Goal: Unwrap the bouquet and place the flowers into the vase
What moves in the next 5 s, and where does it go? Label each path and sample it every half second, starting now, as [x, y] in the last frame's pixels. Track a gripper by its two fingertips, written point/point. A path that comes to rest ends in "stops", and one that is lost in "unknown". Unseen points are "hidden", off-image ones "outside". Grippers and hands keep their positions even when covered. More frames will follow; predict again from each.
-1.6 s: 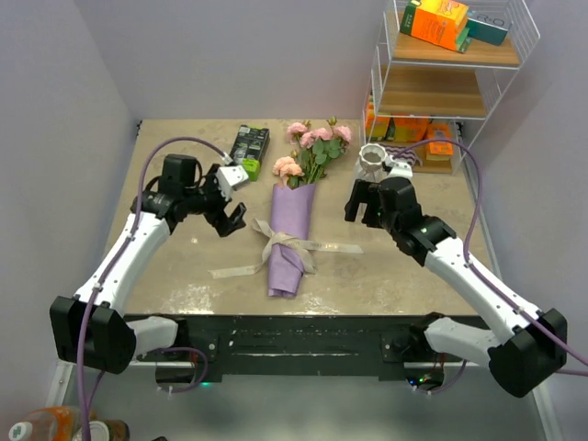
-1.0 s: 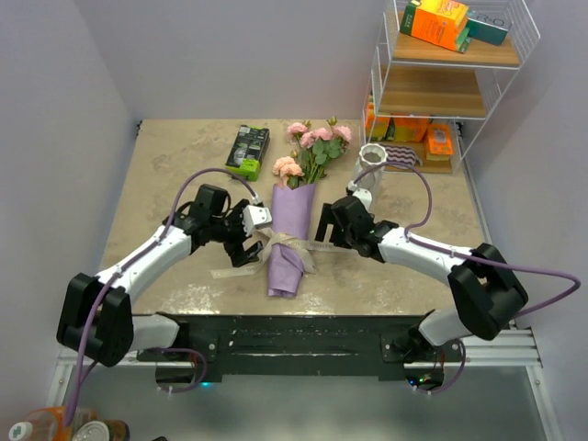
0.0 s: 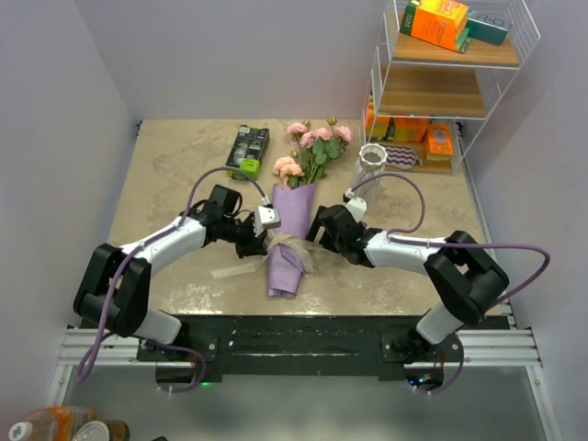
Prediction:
robot's left gripper: [267, 251]/[267, 253] [267, 248]/[267, 248] [262, 231]/[262, 231] [259, 234]/[259, 234] [258, 235]/[258, 235] [257, 234]/[257, 234] [256, 233]/[256, 233] [255, 233]/[255, 233] [255, 233]/[255, 233] [254, 235]/[254, 235] [253, 237]/[253, 237]
robot's right gripper: [310, 233]/[337, 242] [300, 237]/[324, 244] [318, 243]/[338, 253] [315, 238]/[338, 249] [295, 245]/[318, 251] [291, 250]/[304, 252] [287, 235]/[294, 236] [284, 239]/[305, 241] [286, 253]/[307, 253] [275, 249]/[293, 249] [276, 245]/[287, 245]

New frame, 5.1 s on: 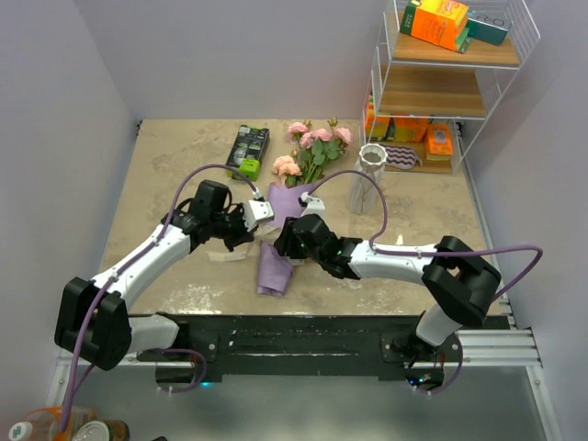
cream ribbon: [275, 244] [275, 244] [272, 244] [265, 242] [261, 243] [266, 244] stops
robot's left gripper: [253, 238]/[253, 238] [253, 240]/[253, 240] [237, 213]/[237, 213] [187, 181]/[187, 181] [111, 179]/[141, 192] [230, 166]/[240, 196] [278, 187]/[278, 210] [281, 180]/[280, 203] [281, 197]/[281, 197] [288, 184]/[288, 184] [283, 184]/[283, 196]
robot's right gripper: [275, 243]/[285, 244] [277, 237]/[279, 237] [296, 227]/[296, 227] [363, 221]/[363, 221] [413, 218]/[429, 228] [404, 201]/[432, 214] [376, 205]/[398, 209] [360, 205]/[379, 205] [362, 205]/[380, 204] [364, 206]/[381, 205] [362, 210]/[381, 208]

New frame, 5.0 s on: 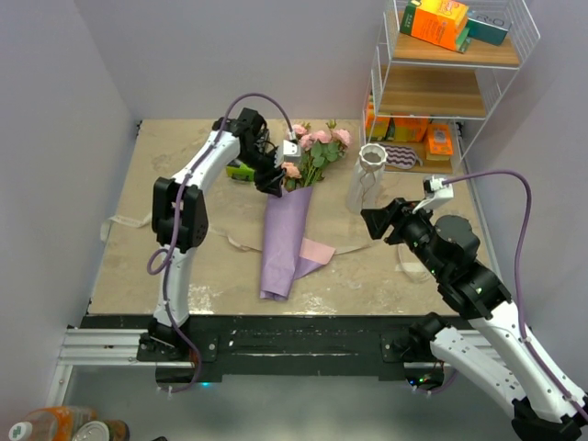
robot's left gripper: [283, 184]/[283, 196] [287, 194]/[286, 205] [290, 203]/[289, 206] [293, 193]/[293, 193] [298, 166]/[302, 192] [271, 197]/[273, 216] [284, 217]/[281, 232] [310, 195]/[305, 213] [299, 187]/[295, 207] [276, 208]/[273, 227] [275, 223]/[273, 232]

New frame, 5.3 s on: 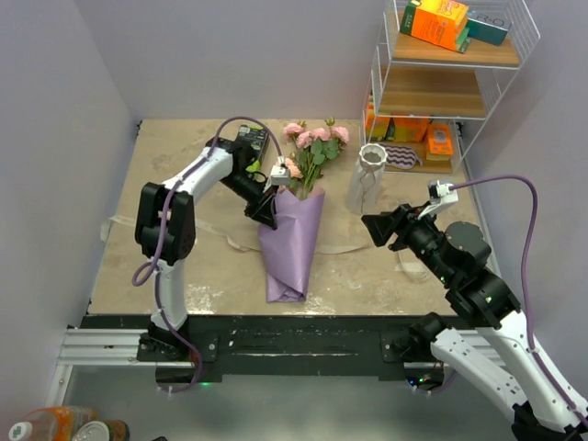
purple and pink wrapping paper: [291, 243] [299, 245] [309, 248] [320, 252] [325, 255] [325, 255] [325, 255] [325, 255] [324, 255] [320, 255] [308, 256]
robot's left gripper: [278, 225]/[278, 227] [306, 214]/[304, 220] [346, 227]/[342, 247] [345, 211]/[344, 231] [314, 207]/[317, 230] [316, 204]/[317, 227] [297, 181]/[300, 205] [288, 173]/[294, 199] [274, 166]/[286, 190] [222, 118]/[249, 135] [167, 103]/[206, 118]
robot's right gripper: [363, 215]/[380, 212] [366, 216]/[382, 213] [380, 212]/[402, 209] [396, 209]/[420, 205] [387, 217]/[410, 213] [363, 246]/[385, 246] [359, 251]/[381, 259] [348, 248]/[363, 253] [347, 239]/[347, 239] [287, 229]/[287, 229] [201, 240]/[201, 240]

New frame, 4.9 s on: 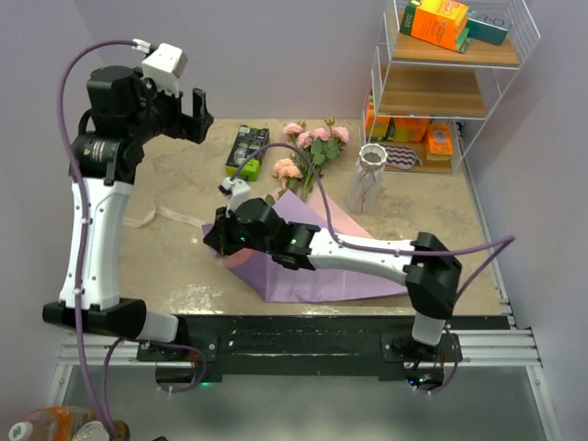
purple and pink wrapping paper: [310, 255] [295, 256] [293, 256] [293, 256] [293, 256] [293, 256] [294, 256] [296, 258] [295, 259] [293, 261] [293, 263]
robot's left gripper: [175, 103]/[212, 117] [151, 103]/[194, 115] [178, 121]/[214, 138] [237, 201]/[252, 214] [249, 217]/[261, 230] [253, 219]/[263, 228] [264, 225]/[264, 225] [271, 227]/[271, 227] [264, 252]/[264, 252] [250, 278]/[250, 278] [242, 279]/[236, 292]
robot's right gripper: [206, 238]/[206, 238] [169, 253]/[192, 239] [229, 203]/[253, 193] [304, 197]/[326, 193] [320, 205]/[342, 203] [321, 207]/[342, 205] [321, 208]/[342, 206] [324, 207]/[346, 205] [333, 198]/[356, 196] [324, 188]/[349, 186] [317, 184]/[343, 182]

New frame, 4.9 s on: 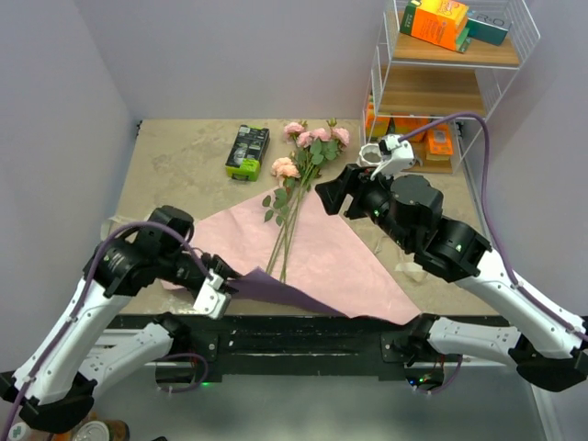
purple and pink wrapping paper: [293, 263] [290, 268] [285, 276] [280, 291] [278, 297] stops
robot's left gripper: [245, 278]/[239, 290] [237, 276]/[226, 300] [234, 254]/[225, 292] [244, 185]/[251, 230] [238, 189]/[254, 223] [230, 189]/[249, 215] [226, 187]/[246, 214] [225, 190]/[245, 217] [224, 192]/[244, 219] [211, 190]/[235, 209] [213, 189]/[237, 209]
robot's right gripper: [318, 184]/[344, 182] [313, 192]/[338, 189] [311, 202]/[337, 199] [309, 208]/[336, 205] [301, 216]/[326, 214] [286, 219]/[300, 218] [278, 217]/[290, 216] [288, 212]/[298, 212] [285, 205]/[295, 205] [288, 211]/[306, 211] [291, 213]/[305, 212]

